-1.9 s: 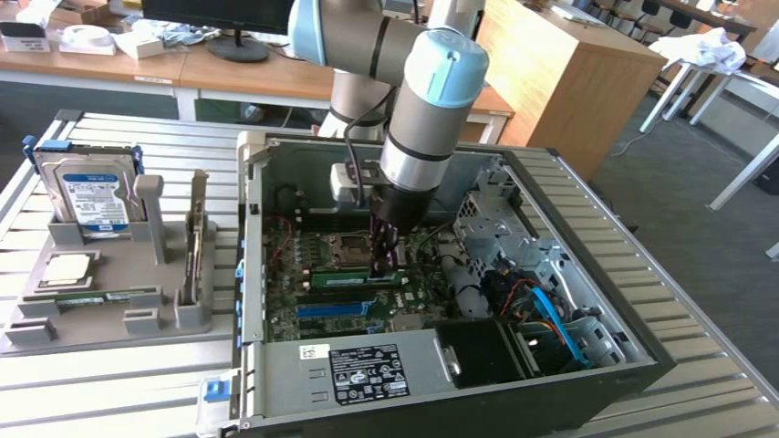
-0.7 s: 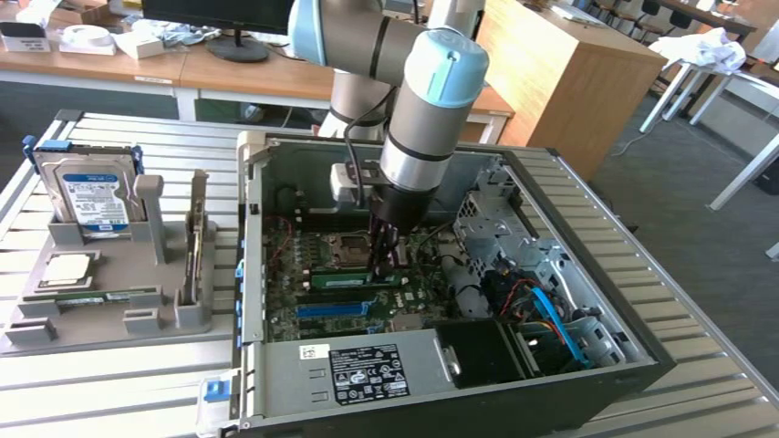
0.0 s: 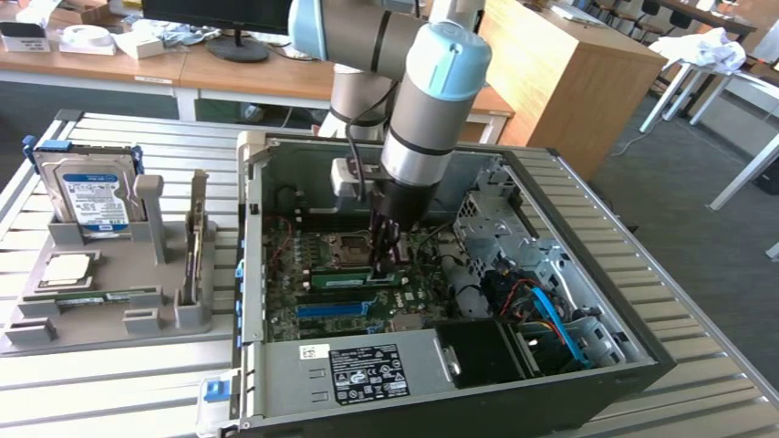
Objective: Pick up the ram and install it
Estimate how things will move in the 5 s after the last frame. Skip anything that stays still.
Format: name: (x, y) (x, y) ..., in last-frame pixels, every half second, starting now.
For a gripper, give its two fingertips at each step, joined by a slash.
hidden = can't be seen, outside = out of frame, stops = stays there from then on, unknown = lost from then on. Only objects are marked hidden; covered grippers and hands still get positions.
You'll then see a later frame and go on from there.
gripper: (374, 269)/(377, 280) (377, 261)/(380, 272) (381, 248)/(384, 259) (383, 238)/(387, 250) (386, 231)/(389, 242) (388, 224)/(391, 235) (389, 218)/(393, 229) (391, 213)/(395, 224) stops

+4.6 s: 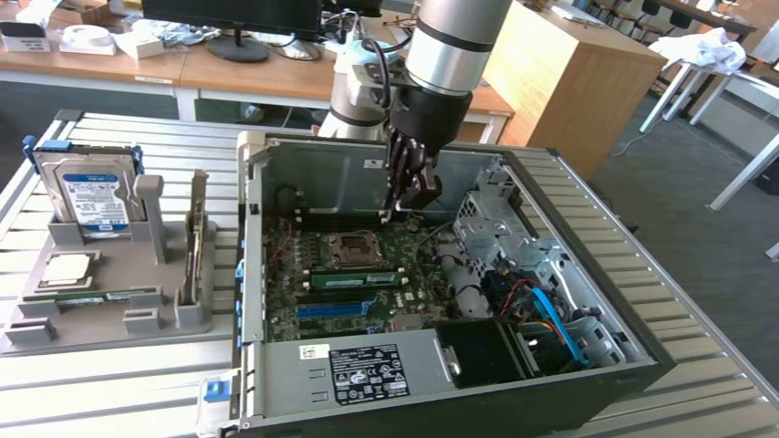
gripper: (392, 210)/(396, 221) (392, 210)/(396, 221) (393, 214)/(394, 218) (394, 215)/(394, 215) (394, 215)/(394, 215) (394, 215)/(394, 215) (397, 215)/(397, 216) (402, 215)/(402, 216) (409, 216)/(409, 216) (414, 216)/(414, 216) (415, 216)/(415, 216)

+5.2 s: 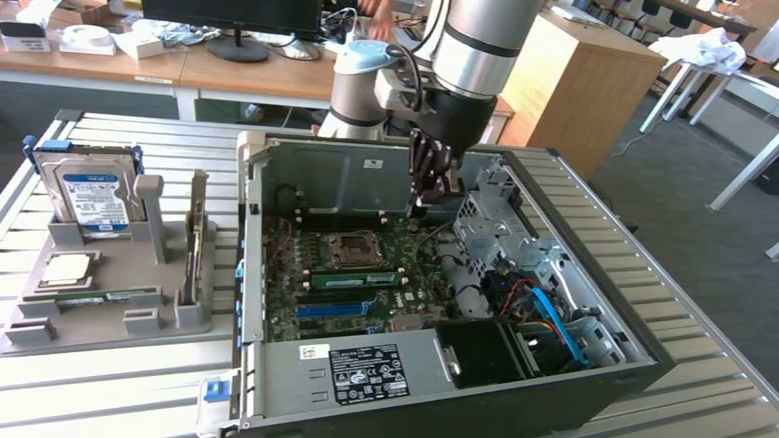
gripper: (415, 216)/(415, 216) (415, 217)/(415, 217) (414, 219)/(414, 219) (413, 221)/(413, 221) (412, 224)/(412, 224) (412, 226)/(412, 226) (411, 228)/(411, 228) (410, 231)/(410, 231) (409, 233)/(409, 233) stops

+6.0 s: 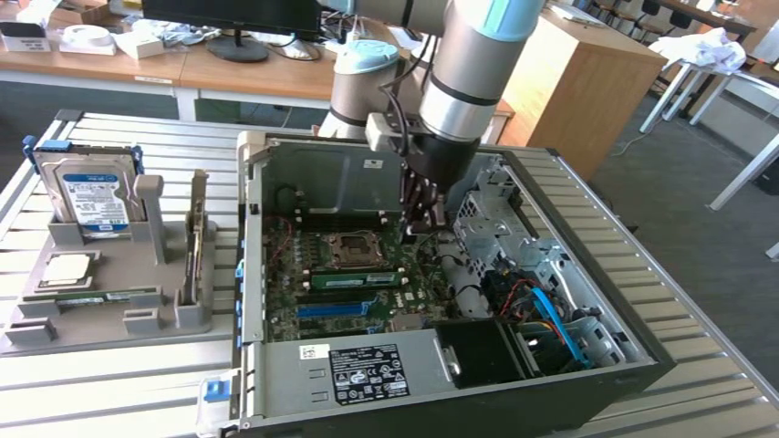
gripper: (406, 242)/(406, 243) (405, 244)/(405, 244) (405, 246)/(405, 246) (404, 248)/(404, 248) (403, 250)/(403, 250) (403, 253)/(403, 253) (402, 256)/(402, 256) (401, 258)/(401, 258) stops

